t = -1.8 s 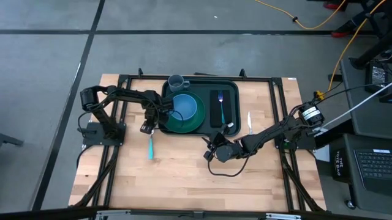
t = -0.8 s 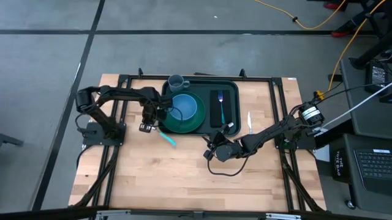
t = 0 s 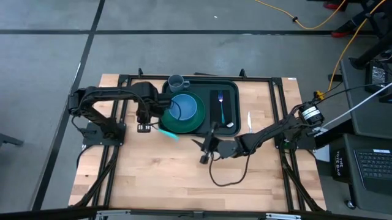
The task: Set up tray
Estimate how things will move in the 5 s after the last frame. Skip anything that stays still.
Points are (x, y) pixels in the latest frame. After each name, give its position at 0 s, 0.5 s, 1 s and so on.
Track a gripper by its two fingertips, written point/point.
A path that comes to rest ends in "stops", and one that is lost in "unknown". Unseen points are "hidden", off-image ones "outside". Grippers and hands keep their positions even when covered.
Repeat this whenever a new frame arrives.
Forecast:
spoon with teal handle: (163, 131) (167, 130) (167, 127) (167, 124) (167, 123) (166, 123) (166, 123) (166, 123) (167, 123) (170, 123) (175, 122)
robot's left gripper: (143, 123)/(143, 123) (147, 121)/(147, 121) (148, 117)/(148, 117) (149, 116)/(149, 116) (149, 116)/(149, 116) (150, 118)/(150, 118) (151, 120)/(151, 120) (152, 123)/(152, 123) (152, 123)/(152, 123) (151, 122)/(152, 125) (159, 111)/(158, 115)
robot's right gripper: (193, 139)/(194, 135) (184, 138)/(185, 133) (180, 138)/(180, 133) (170, 133)/(170, 124) (169, 128)/(169, 120) (171, 126)/(170, 118) (171, 125)/(171, 119) (172, 123)/(171, 121) (172, 123)/(171, 121) (173, 124)/(172, 122) (179, 121)/(179, 119)

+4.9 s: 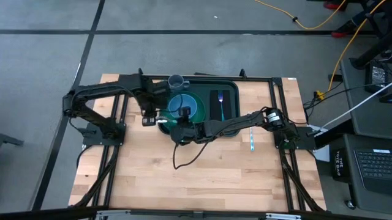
spoon with teal handle: (173, 122) (186, 120) (199, 117) (208, 111) (210, 102) (211, 102) (212, 103) (213, 102) stops
robot's left gripper: (154, 114)/(154, 118) (165, 106)/(164, 108) (162, 116)/(162, 116) stops
robot's right gripper: (177, 121)/(177, 119) (192, 119)/(193, 117) (202, 121)/(203, 119) (209, 115)/(210, 114) (211, 103)/(213, 103) (212, 101)/(214, 101) stops

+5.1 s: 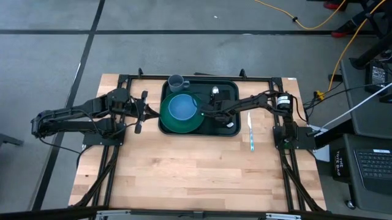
robot's right gripper: (214, 103)/(216, 103) (215, 102)/(217, 102) (215, 102)/(217, 102) (215, 102)/(217, 103) (215, 103)/(217, 103) (215, 103)/(217, 104) (215, 103)/(217, 104) (213, 103)/(219, 104) (213, 101)/(219, 102) (217, 100)/(223, 99) (227, 111)/(234, 109)

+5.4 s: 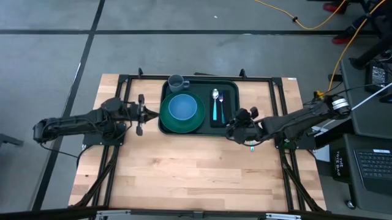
knife with teal handle: (251, 131) (251, 131) (251, 131) (251, 131) (251, 131) (251, 131) (251, 131) (251, 131) (249, 131) (248, 125) (244, 119)
robot's right gripper: (228, 116)/(234, 112) (230, 115)/(235, 111) (244, 128)/(248, 126) (248, 130)/(252, 128) (252, 135)/(256, 133) (250, 135)/(255, 133) (250, 135)/(254, 134) (251, 135)/(255, 134) (252, 134)/(253, 134) (252, 131)/(253, 131) (247, 124)/(248, 123)

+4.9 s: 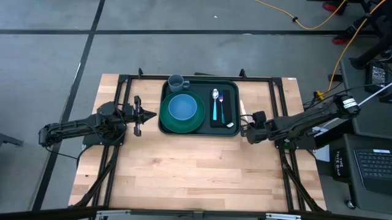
knife with teal handle: (246, 120) (236, 114) (234, 115) (229, 117) (227, 115) (226, 107) (225, 99) (224, 95) (225, 98) (226, 101) (227, 103)
robot's right gripper: (248, 125)/(249, 125) (239, 120)/(240, 120) (236, 122)/(236, 121) (231, 123)/(232, 123) (228, 121)/(229, 120) (222, 114)/(223, 113) (224, 104)/(225, 104) (228, 101)/(229, 101) (228, 104)/(229, 104) (226, 104)/(228, 104) (227, 109)/(229, 109)

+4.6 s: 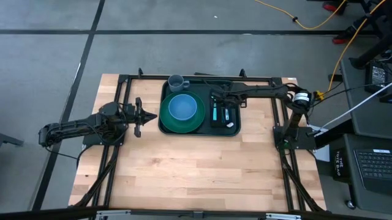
robot's right gripper: (227, 105)/(228, 105) (227, 109)/(229, 109) (228, 108)/(230, 108) (228, 108)/(230, 108) (228, 108)/(230, 108) (227, 108)/(230, 108) (228, 103)/(231, 103) (229, 99)/(230, 99) (225, 109)/(225, 109) (221, 129)/(221, 129) (215, 126)/(215, 126)

